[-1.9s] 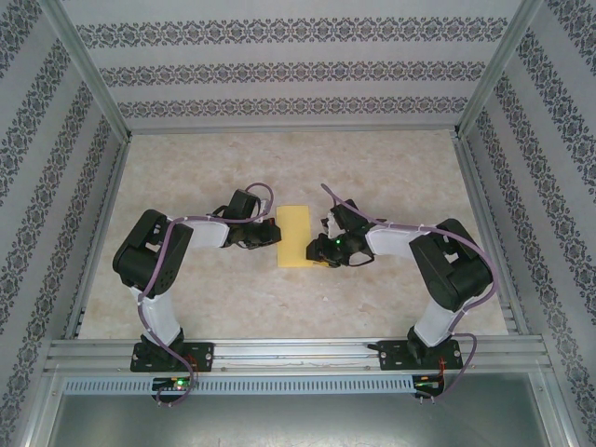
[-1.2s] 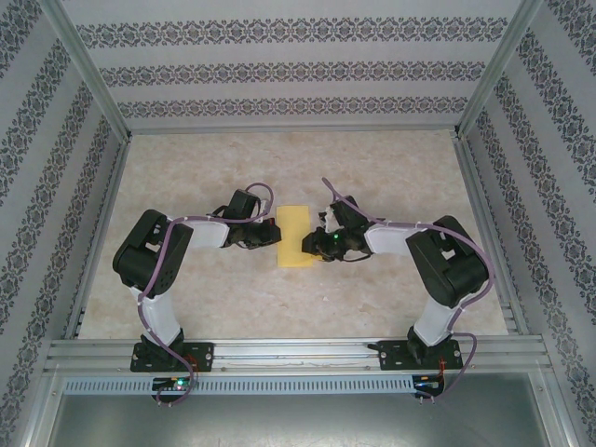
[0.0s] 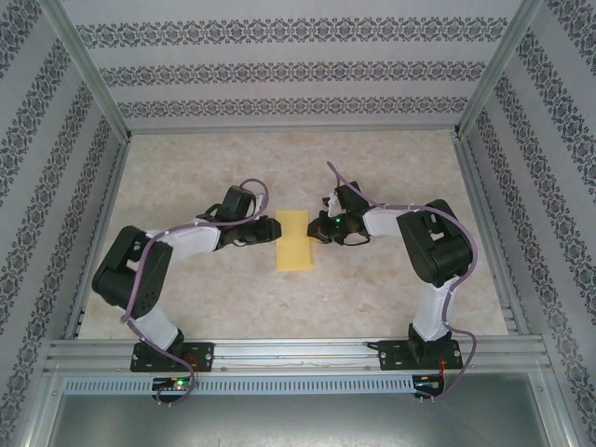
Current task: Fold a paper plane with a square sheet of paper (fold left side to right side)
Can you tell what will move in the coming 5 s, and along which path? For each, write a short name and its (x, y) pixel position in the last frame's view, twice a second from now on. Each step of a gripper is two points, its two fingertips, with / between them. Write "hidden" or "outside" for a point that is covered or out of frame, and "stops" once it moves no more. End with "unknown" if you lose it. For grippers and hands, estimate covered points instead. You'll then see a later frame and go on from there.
yellow folded paper: (293, 240) (295, 240) (295, 240) (299, 243) (305, 247) stops
robot's left gripper: (274, 234)/(280, 233) (289, 254)/(303, 263) (299, 257)/(316, 273) (300, 260)/(304, 263) (305, 260)/(306, 260) (302, 259)/(302, 259) (302, 258)/(302, 258) (299, 258)/(299, 258) (297, 256)/(297, 256) stops
robot's right gripper: (307, 236)/(307, 236) (307, 234)/(307, 234) (308, 235)/(308, 235) (308, 236)/(308, 236) (321, 216)/(327, 220) (326, 251)/(326, 251) (315, 266)/(315, 266) stops

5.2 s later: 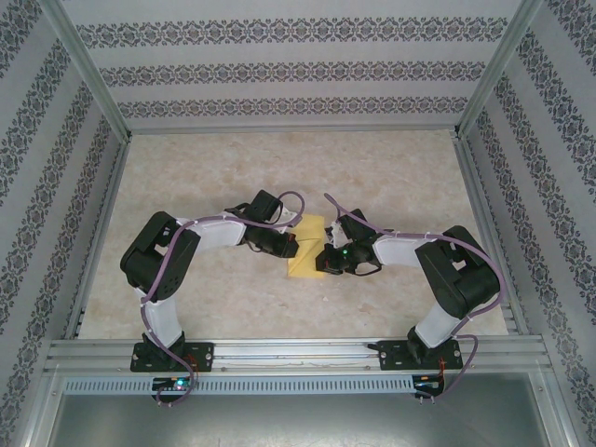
robot's right gripper: (316, 269)/(316, 269) (316, 269)/(316, 269) (316, 269)/(316, 269) (316, 269)/(316, 269) (316, 269)/(316, 269) (316, 269)/(316, 269) (316, 269)/(316, 269) (314, 261)/(314, 261) (306, 256)/(306, 256) stops

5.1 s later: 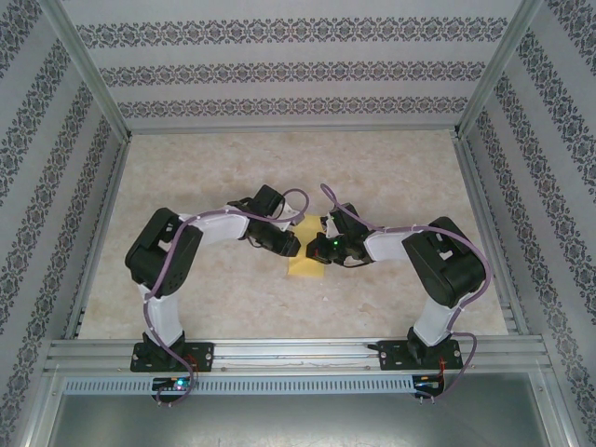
robot's left gripper: (293, 251)/(297, 252) (287, 252)/(290, 253) (295, 268)/(298, 268) stops
robot's right gripper: (306, 256)/(306, 256) (306, 256)/(306, 256) (306, 256)/(306, 256) (306, 256)/(306, 256) (306, 256)/(306, 256) (307, 256)/(307, 256) (307, 251)/(307, 251) (303, 253)/(303, 253) (307, 252)/(307, 252) (311, 253)/(311, 253) (320, 251)/(320, 251)

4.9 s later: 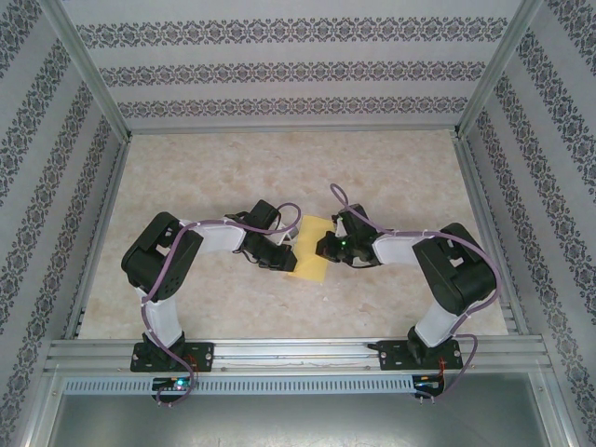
robot's left gripper: (293, 270)/(295, 271) (294, 271)/(295, 271) (294, 270)/(296, 270) (294, 270)/(296, 270) (297, 265)/(299, 265) (300, 255)/(302, 255) (298, 260)/(300, 260) (298, 261)/(299, 261) (299, 261)/(299, 261) (299, 260)/(300, 260) (305, 259)/(306, 259)
robot's right gripper: (318, 251)/(318, 251) (332, 245)/(332, 245) (318, 248)/(318, 248) (312, 247)/(312, 247) (315, 249)/(315, 249) (315, 249)/(315, 249) (315, 249)/(315, 249) (310, 247)/(310, 247) stops

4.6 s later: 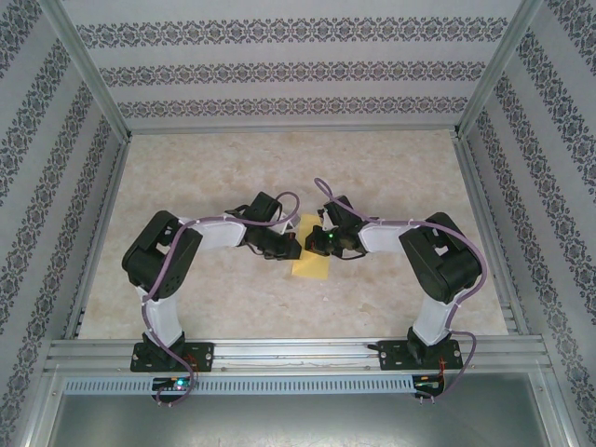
robot's left gripper: (301, 258)/(301, 258) (306, 260)/(306, 260) (301, 266)/(302, 266) (292, 276)/(293, 276) (298, 263)/(298, 263) (296, 269)/(296, 269) (295, 269)/(295, 269) (295, 269)/(295, 269) (295, 269)/(295, 269) (295, 269)/(295, 269) (289, 246)/(296, 246)
robot's right gripper: (307, 248)/(307, 248) (306, 248)/(306, 248) (306, 248)/(306, 248) (307, 249)/(307, 249) (308, 249)/(308, 249) (308, 249)/(308, 249) (302, 256)/(302, 256) (301, 263)/(301, 263) (305, 259)/(305, 259) (323, 248)/(323, 248) (334, 240)/(341, 244)

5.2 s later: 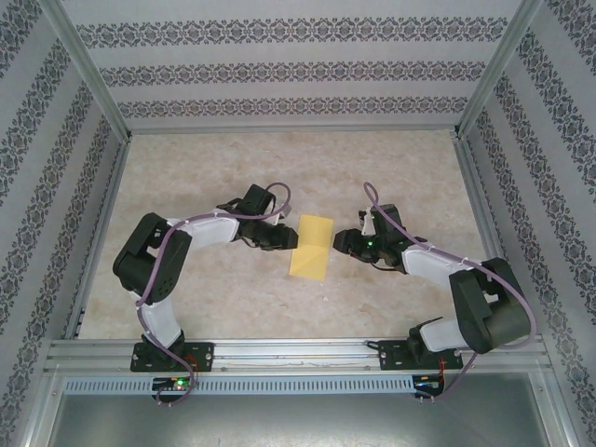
yellow folded paper: (311, 247) (311, 247) (310, 244) (309, 241) (310, 238) (310, 234) (314, 222) (330, 173) (315, 174) (314, 175) (309, 176)
robot's left gripper: (288, 246)/(296, 246) (293, 249)/(297, 249) (296, 243)/(296, 243) (295, 237)/(295, 237) (295, 237)/(295, 237) (292, 242)/(294, 242) (271, 213)/(283, 214) (271, 186)/(277, 186) (299, 185)/(300, 185) (303, 187)/(303, 187) (301, 191)/(301, 191)
robot's right gripper: (334, 243)/(345, 248) (336, 245)/(346, 250) (333, 245)/(343, 250) (318, 238)/(328, 244) (307, 233)/(317, 239) (309, 236)/(313, 238) (318, 212)/(318, 212) (338, 179)/(338, 179) (324, 180)/(324, 180) (324, 178)/(324, 178) (330, 186)/(334, 184)

